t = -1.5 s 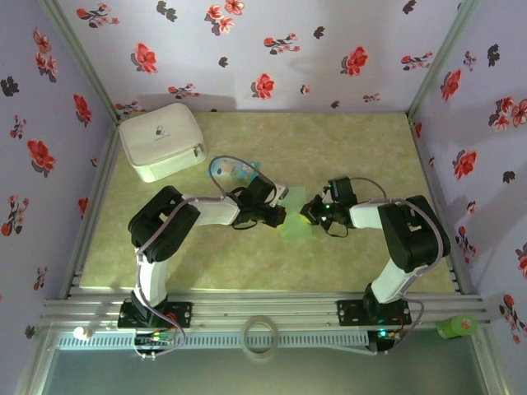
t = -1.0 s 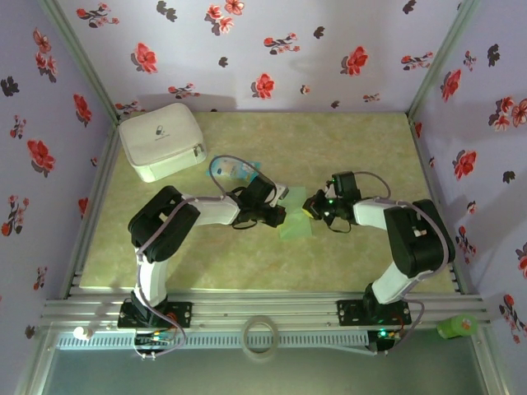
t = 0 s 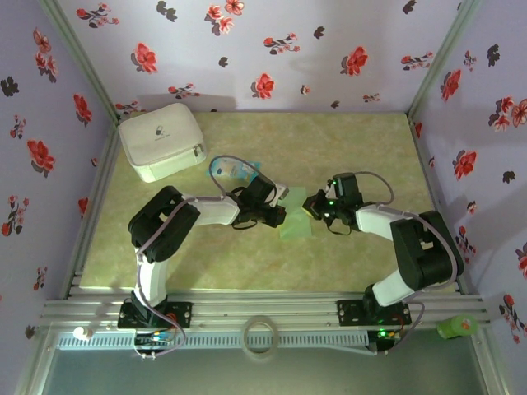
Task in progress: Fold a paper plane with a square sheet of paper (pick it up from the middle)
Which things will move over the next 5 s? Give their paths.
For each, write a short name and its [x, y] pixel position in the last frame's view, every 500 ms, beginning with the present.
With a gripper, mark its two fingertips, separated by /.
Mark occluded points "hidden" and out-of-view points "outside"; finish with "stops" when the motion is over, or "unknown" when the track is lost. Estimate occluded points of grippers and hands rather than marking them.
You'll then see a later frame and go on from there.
robot's left gripper: [283, 217]/[283, 217] [283, 217]/[283, 217] [282, 216]/[283, 217] [283, 212]/[284, 212] [294, 224]/[294, 224] [295, 226]/[296, 226] [294, 229]/[294, 229] [290, 233]/[290, 233] [292, 231]/[292, 231] [291, 235]/[292, 235] [289, 236]/[289, 236]
robot's right gripper: [303, 206]/[303, 207] [296, 217]/[296, 218] stops

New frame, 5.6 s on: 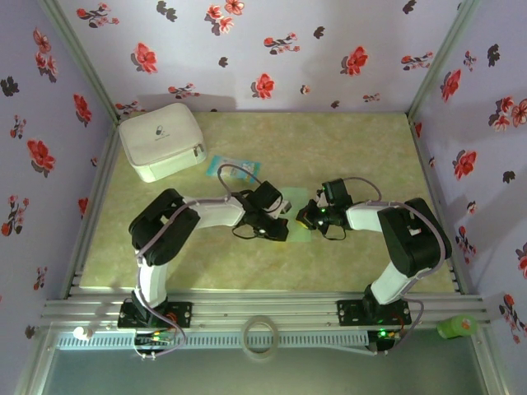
robot's left gripper: [286, 239]/[286, 239] [283, 239]/[283, 239] [293, 221]/[293, 221] [286, 228]/[286, 228] [286, 229]/[286, 229] [286, 229]/[286, 229] [286, 229]/[286, 229] [284, 228]/[284, 228] [302, 219]/[302, 219] [297, 230]/[297, 230] [288, 236]/[288, 236]
robot's right gripper: [298, 220]/[298, 220] [298, 220]/[298, 220] [298, 220]/[298, 220] [298, 219]/[298, 219] [293, 222]/[293, 222] [307, 213]/[307, 213] [303, 209]/[304, 209] [303, 217]/[303, 217] stops

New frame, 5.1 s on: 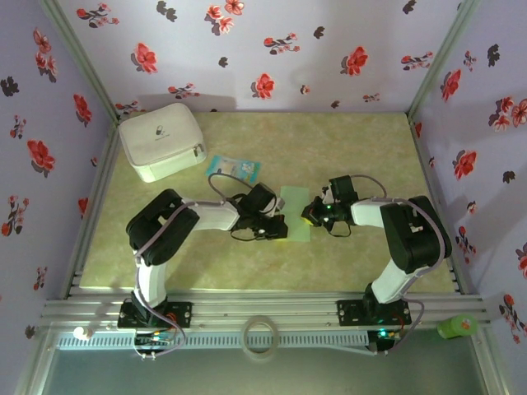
robot's left gripper: [287, 237]/[287, 237] [279, 244]/[280, 244] [294, 224]/[294, 224] [282, 239]/[282, 239] [284, 219]/[284, 219] [291, 209]/[291, 209] [296, 212]/[296, 212] [287, 222]/[287, 222] stops
robot's right gripper: [303, 217]/[303, 217] [303, 217]/[303, 217] [303, 217]/[303, 217] [303, 217]/[303, 217] [303, 215]/[304, 216] [310, 210]/[313, 212] [310, 225]/[314, 229] [306, 232]/[313, 237] [304, 230]/[309, 235] [301, 224]/[308, 230] [302, 230]/[308, 236]

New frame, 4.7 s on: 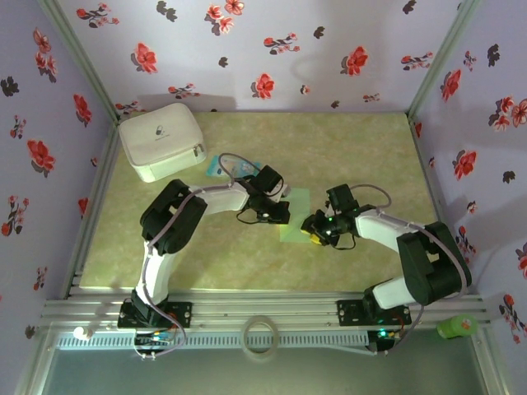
light green sheet of paper: [295, 216] [294, 214] [294, 213] [294, 214] [294, 214] [294, 214] [295, 215] [302, 209] [313, 207] [325, 203] [301, 211]
robot's left gripper: [287, 222]/[287, 222] [287, 222]/[287, 222] [287, 222]/[287, 222] [287, 222]/[287, 222] [287, 222]/[287, 222] [287, 222]/[287, 222] [285, 221]/[287, 221] [272, 198]/[276, 198] [235, 188]/[247, 187] [210, 190]/[231, 186] [195, 191]/[218, 184]
robot's right gripper: [303, 231]/[310, 237] [299, 226]/[306, 233] [301, 212]/[308, 219] [303, 207]/[308, 212] [304, 210]/[306, 212] [305, 210]/[307, 213] [306, 211]/[306, 212] [312, 202]/[312, 202] [319, 196]/[319, 196] [328, 194]/[328, 194] [295, 205]/[295, 205]

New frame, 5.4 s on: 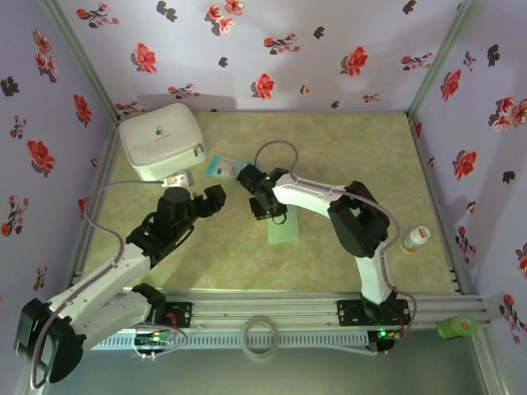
robot's left gripper: [197, 193]/[219, 187] [243, 192]/[254, 189] [260, 210]/[271, 206] [265, 215]/[276, 211] [267, 219]/[276, 216] [269, 219]/[274, 217] [268, 217]/[268, 217] stops
robot's right gripper: [265, 214]/[272, 212] [299, 201]/[301, 203] [292, 214]/[292, 214] [293, 219]/[293, 219] [293, 218]/[293, 219] [293, 218]/[293, 219] [292, 214]/[297, 219] [282, 226]/[292, 221] [273, 244]/[280, 233] [273, 240]/[281, 229] [272, 236]/[276, 230]

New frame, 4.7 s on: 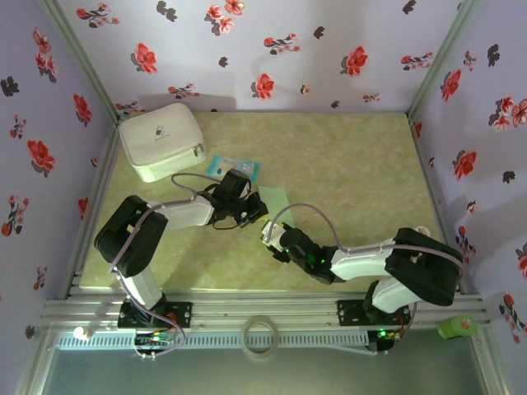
robot's left gripper: [267, 213]/[267, 213] [267, 214]/[267, 214] [267, 214]/[267, 214] [257, 213]/[265, 208] [263, 183]/[268, 180] [272, 192]/[276, 190] [271, 202]/[274, 201] stops
robot's right gripper: [271, 238]/[278, 228] [273, 236]/[276, 231] [273, 234]/[276, 232] [276, 231]/[276, 231] [269, 225]/[269, 225] [267, 231]/[267, 231] [267, 227]/[267, 227] [271, 225]/[271, 225] [275, 224]/[275, 224] stops

